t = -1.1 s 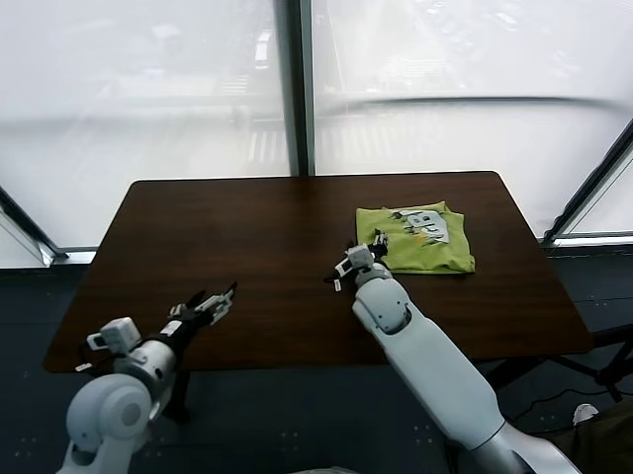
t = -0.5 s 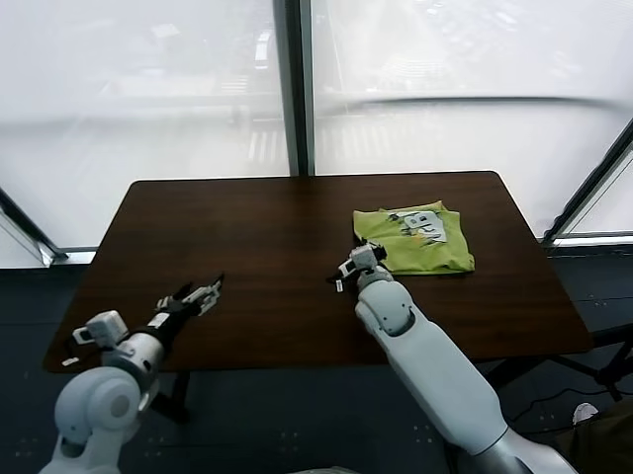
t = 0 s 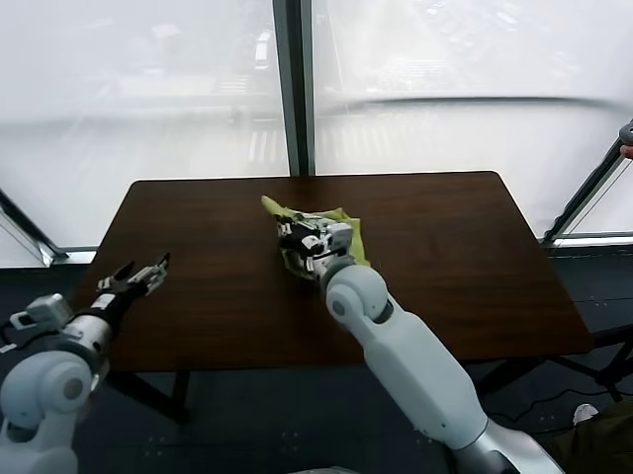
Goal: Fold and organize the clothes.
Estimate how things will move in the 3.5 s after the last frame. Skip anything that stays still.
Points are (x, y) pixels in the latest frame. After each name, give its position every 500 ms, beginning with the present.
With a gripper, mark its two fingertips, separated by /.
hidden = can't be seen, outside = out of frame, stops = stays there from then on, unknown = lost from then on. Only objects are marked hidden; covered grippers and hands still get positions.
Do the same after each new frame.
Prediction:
folded green T-shirt: (318, 240) (315, 226) (359, 238) (385, 246) stops
robot's left gripper: (142, 260)/(177, 249) (124, 257)/(160, 245) (144, 256)/(179, 244) (156, 255)/(192, 248) (159, 256)/(201, 259) (152, 293)/(197, 298) (153, 315)/(197, 319) (150, 320)/(194, 324)
robot's right gripper: (282, 223)/(279, 223) (340, 201)/(337, 200) (455, 228)/(440, 224) (480, 218)/(444, 219) (508, 227)/(466, 229) (531, 288)/(484, 288) (515, 316)/(470, 317) (506, 322)/(461, 323)

